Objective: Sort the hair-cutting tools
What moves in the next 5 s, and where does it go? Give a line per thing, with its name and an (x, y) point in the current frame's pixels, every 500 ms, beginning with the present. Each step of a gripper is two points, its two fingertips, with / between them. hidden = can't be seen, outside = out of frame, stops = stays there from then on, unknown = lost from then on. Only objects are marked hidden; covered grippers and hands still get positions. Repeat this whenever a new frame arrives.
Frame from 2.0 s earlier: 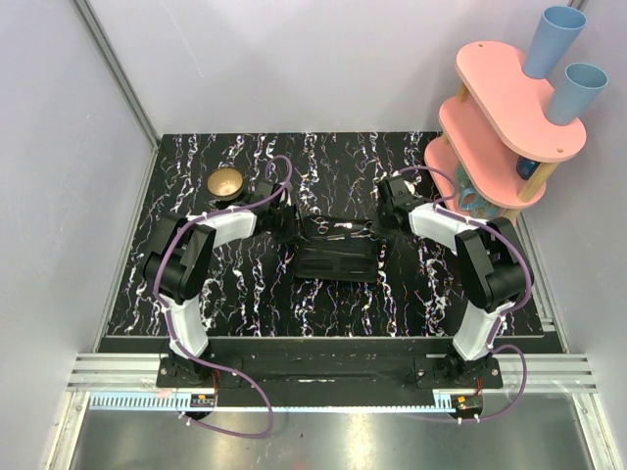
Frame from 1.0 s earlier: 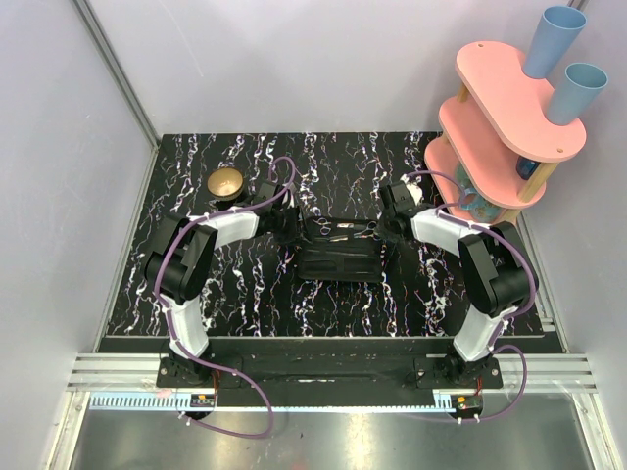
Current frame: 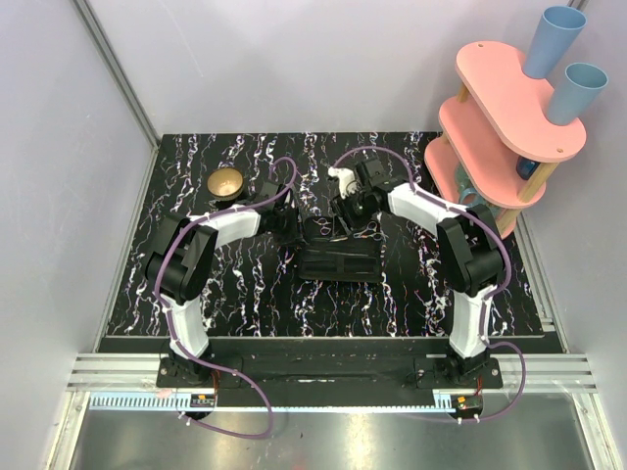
right gripper: (345, 233)/(352, 233) (336, 245)/(344, 245) (336, 248)/(342, 248) (338, 245)/(344, 244) (337, 243)/(343, 242) (336, 241)/(343, 240) (335, 238)/(342, 238) (337, 233)/(344, 234) (366, 223)/(374, 225) (379, 231)/(398, 231) (376, 234)/(399, 235)

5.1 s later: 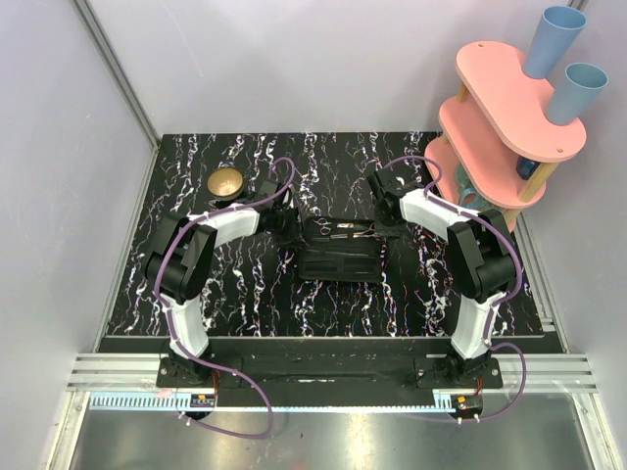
right gripper: (376, 234)/(399, 235) (375, 231)/(395, 231) (375, 225)/(386, 228) (376, 230)/(385, 230) (376, 232)/(384, 233) (376, 232)/(384, 233) (376, 231)/(383, 231) (375, 230)/(382, 230) (373, 231)/(380, 232) (371, 232)/(378, 233) (367, 227)/(375, 229)

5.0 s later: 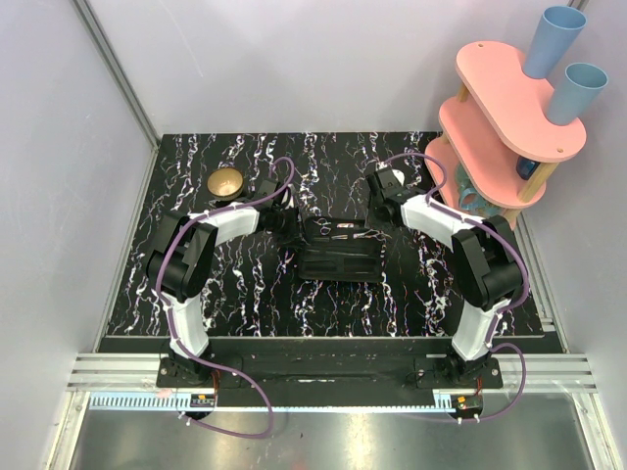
black zippered tool case: (340, 250) (340, 250) (340, 250) (340, 250) (343, 250) (349, 251) (354, 253) (358, 254) (357, 252) (357, 252) (348, 251)
left gripper: (306, 241)/(299, 245) (306, 241)/(299, 245) (306, 241)/(299, 245) (306, 241)/(299, 245) (308, 243)/(302, 247) (312, 247)/(306, 250) (319, 253)/(313, 256) (324, 251)/(317, 255) (319, 220)/(312, 225) (302, 214)/(295, 221) (272, 240)/(263, 249)
right gripper: (366, 226)/(374, 228) (364, 225)/(372, 227) (364, 227)/(372, 229) (363, 227)/(371, 229) (360, 228)/(368, 231) (356, 229)/(363, 232) (353, 229)/(361, 232) (351, 222)/(360, 226) (368, 238)/(377, 244) (395, 250)/(409, 258) (392, 251)/(407, 260)

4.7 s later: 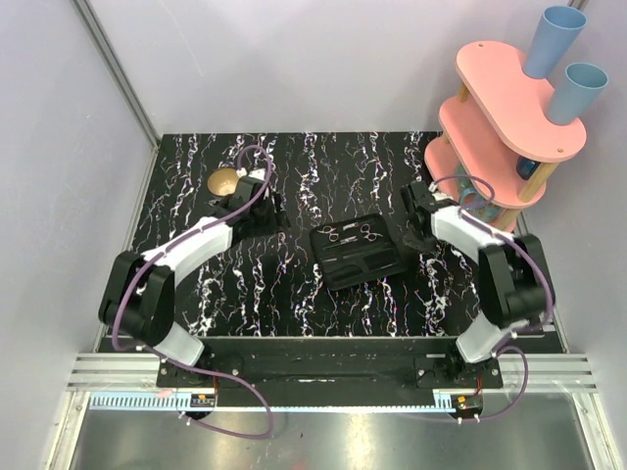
black zippered tool case: (357, 252) (341, 250) (340, 248) (342, 245) (344, 244) (343, 245) (342, 245) (340, 244) (337, 234) (334, 224) (330, 214)
left gripper: (288, 224)/(280, 232) (257, 254)/(248, 264) (268, 261)/(261, 271) (290, 261)/(285, 271) (306, 261)/(304, 270) (315, 257)/(313, 266) (323, 253)/(321, 261) (330, 248)/(328, 256) (330, 240)/(327, 247) (330, 232)/(327, 237) (329, 223)/(326, 228)
right gripper: (407, 243)/(424, 252) (380, 259)/(391, 267) (372, 247)/(383, 253) (370, 229)/(381, 232) (367, 217)/(379, 219) (358, 224)/(369, 226) (349, 230)/(360, 232) (342, 234)/(352, 236) (341, 224)/(350, 227) (341, 214)/(348, 217) (340, 204)/(346, 207)

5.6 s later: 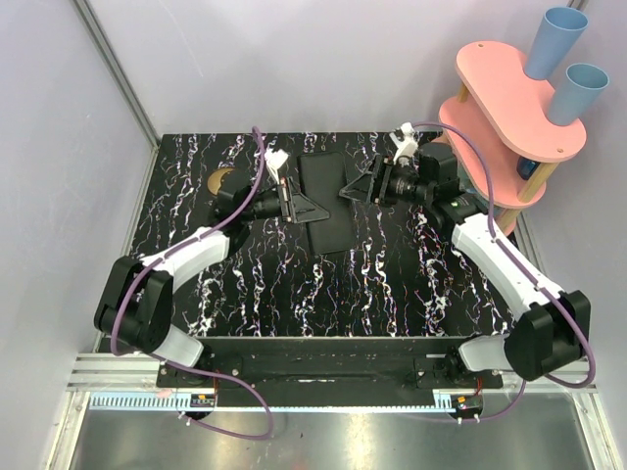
black zippered tool case: (326, 203) (322, 198) (318, 194) (314, 189) (310, 185) (306, 181) (302, 176) (303, 172) (311, 169) stops
left gripper: (329, 213)/(325, 217) (326, 209)/(322, 213) (324, 204)/(318, 209) (321, 200)/(315, 205) (318, 195)/(311, 201) (315, 191)/(308, 197) (312, 186)/(304, 193) (313, 181)/(304, 188) (318, 175)/(310, 184) stops
right gripper: (340, 192)/(344, 196) (339, 196)/(343, 200) (337, 200)/(341, 204) (336, 204)/(340, 208) (335, 208)/(339, 212) (333, 212)/(337, 216) (332, 216)/(336, 220) (333, 219)/(336, 222) (337, 219)/(340, 223) (343, 215)/(346, 219) (349, 210)/(352, 214)

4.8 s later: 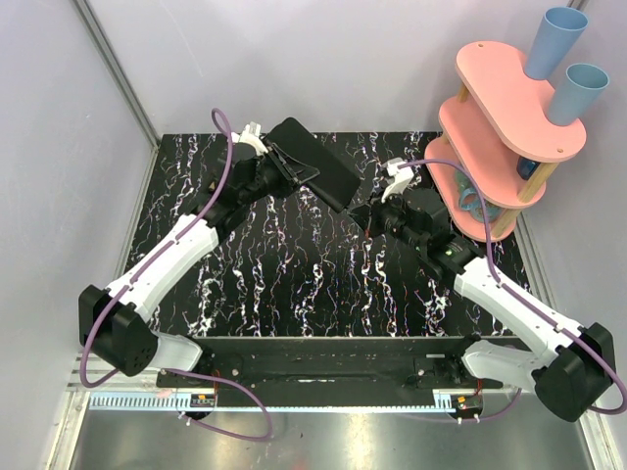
black zippered tool case: (312, 164) (304, 163) (292, 158) (297, 161) (300, 163) (303, 165) (307, 164) (310, 154) (319, 152) (336, 160) (347, 165)
left gripper: (319, 171)/(311, 179) (312, 169)/(303, 178) (301, 165)/(293, 174) (305, 168)/(297, 176) (306, 168)/(298, 176) (309, 171)/(301, 178) (313, 170)/(304, 177) (316, 162)/(308, 170) (321, 160)/(313, 168) (329, 166)/(322, 173) (335, 170)/(328, 176)
right gripper: (348, 211)/(351, 214) (345, 213)/(349, 218) (340, 219)/(345, 226) (330, 215)/(336, 221) (329, 212)/(333, 217) (331, 211)/(335, 216) (334, 211)/(338, 216) (333, 208)/(337, 213) (333, 209)/(337, 214) (334, 215)/(338, 219) (335, 218)/(339, 223)

